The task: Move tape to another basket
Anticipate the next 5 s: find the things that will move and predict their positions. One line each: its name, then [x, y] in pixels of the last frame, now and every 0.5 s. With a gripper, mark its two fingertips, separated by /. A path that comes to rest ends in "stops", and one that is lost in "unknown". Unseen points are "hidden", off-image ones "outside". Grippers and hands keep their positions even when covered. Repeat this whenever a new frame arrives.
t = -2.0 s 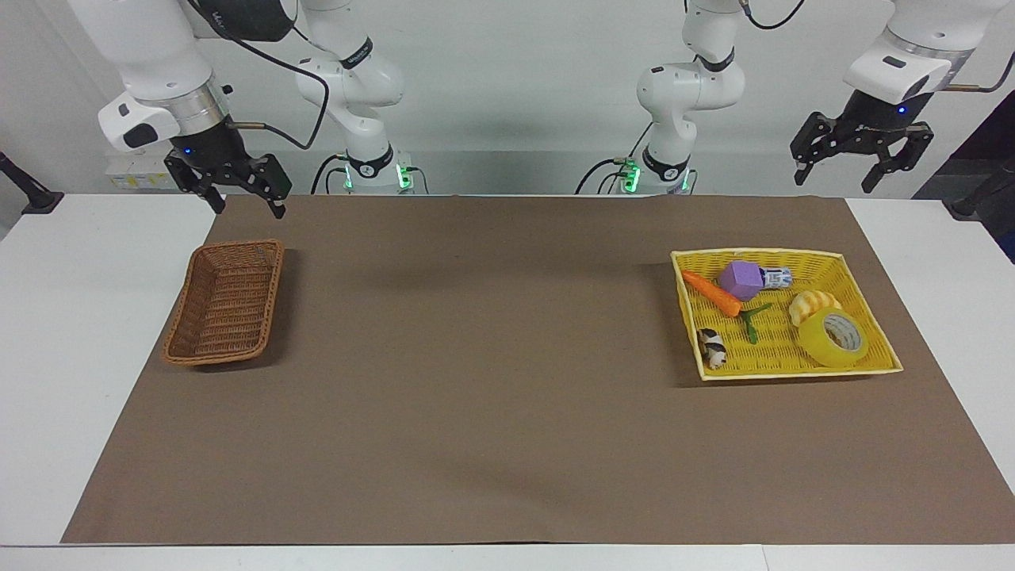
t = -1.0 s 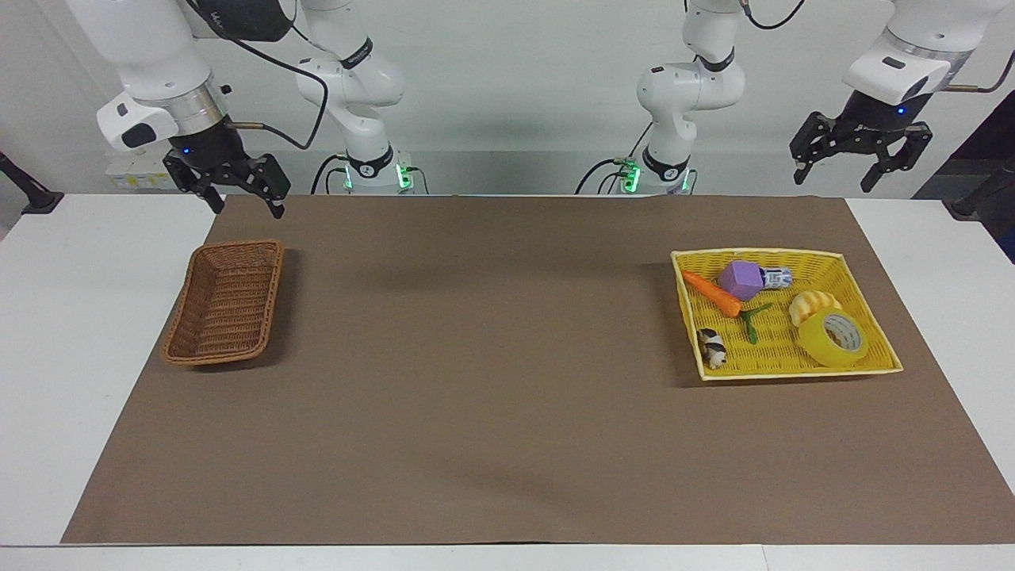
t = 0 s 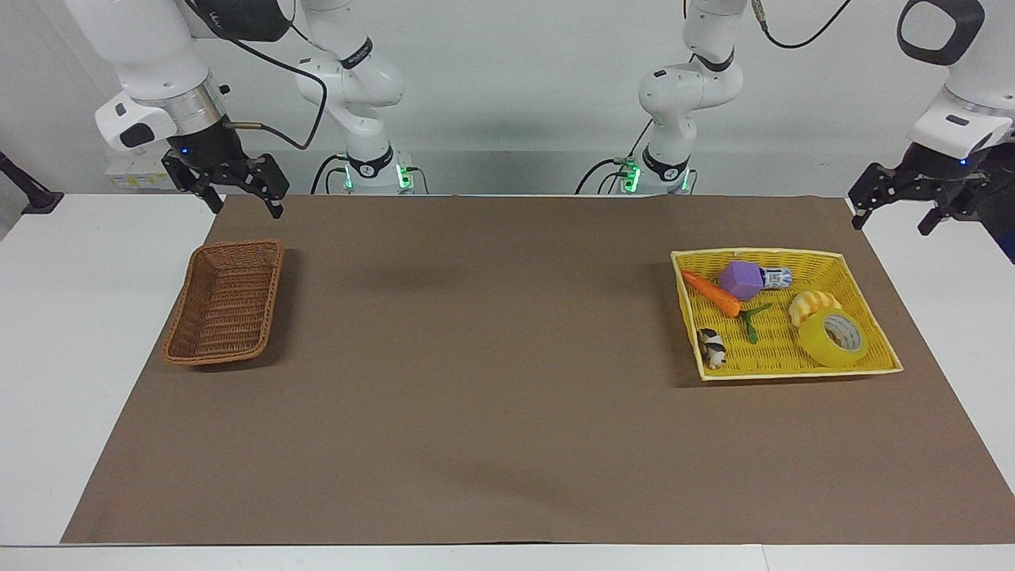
yellow tape roll: [833, 338] [833, 338] [833, 338] [833, 338] [834, 338] [824, 334] [809, 319] [719, 322] [641, 315] [588, 307] [564, 301]
robot's left gripper: [860, 226]/[921, 231] [871, 281]/[929, 287] [860, 320]/[911, 326] [848, 334]/[894, 340] [831, 333]/[873, 339] [843, 339]/[854, 340] [833, 326]/[846, 329] [737, 328]/[749, 330] [653, 321]/[664, 322] [606, 311]/[617, 312] [583, 303]/[594, 304]
robot's right gripper: [221, 209]/[276, 214] [221, 209]/[277, 214] [222, 209]/[278, 214] [225, 209]/[281, 213] [264, 211]/[318, 208] [316, 227]/[365, 213] [360, 242]/[404, 221] [416, 255]/[449, 228] [482, 275]/[515, 248] [517, 299]/[551, 275] [521, 314]/[556, 293]

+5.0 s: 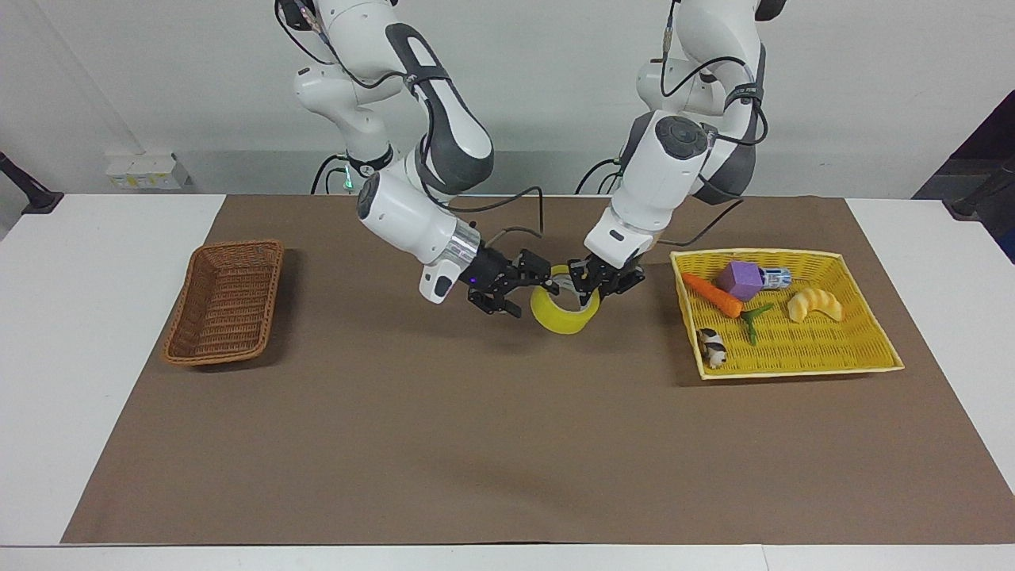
yellow tape roll: [565, 301] [560, 300] [558, 298] [557, 297] [551, 301] [525, 303] [478, 303] [419, 306] [348, 312] [260, 300] [200, 288]
robot's left gripper: [583, 304]/[594, 304] [579, 302]/[590, 303] [577, 301]/[588, 302] [576, 299]/[587, 300] [573, 300]/[598, 301] [588, 299]/[634, 301] [656, 286]/[708, 291] [731, 242]/[789, 251] [747, 199]/[806, 209] stops
robot's right gripper: [521, 313]/[555, 292] [537, 313]/[556, 302] [541, 312]/[555, 304] [549, 309]/[549, 308] [544, 311]/[545, 311] [517, 313]/[517, 313] [469, 314]/[469, 314] [413, 317]/[413, 317] [341, 328]/[342, 327] [236, 312]/[236, 312] [183, 289]/[188, 288]

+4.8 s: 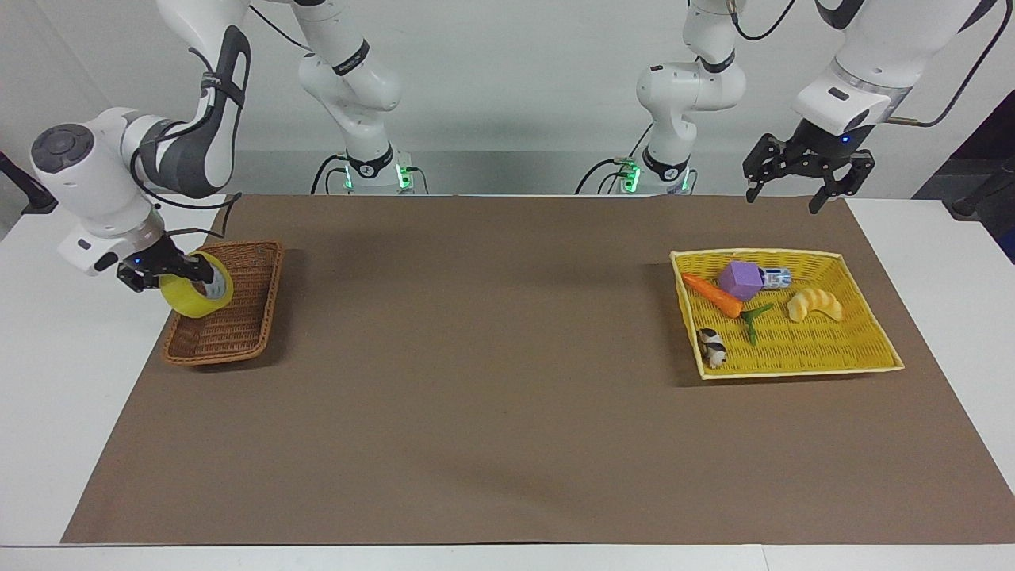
yellow tape roll: [197, 285] [204, 292] [217, 284] [226, 280] [230, 278] [223, 279] stops
robot's right gripper: [181, 292]/[181, 292] [181, 292]/[209, 289] [169, 290]/[220, 283] [181, 289]/[229, 281] [187, 288]/[232, 279] [198, 285]/[239, 269] [169, 310]/[217, 292] [170, 324]/[227, 320] [242, 281]/[296, 287] [239, 204]/[295, 211] [237, 202]/[293, 209]

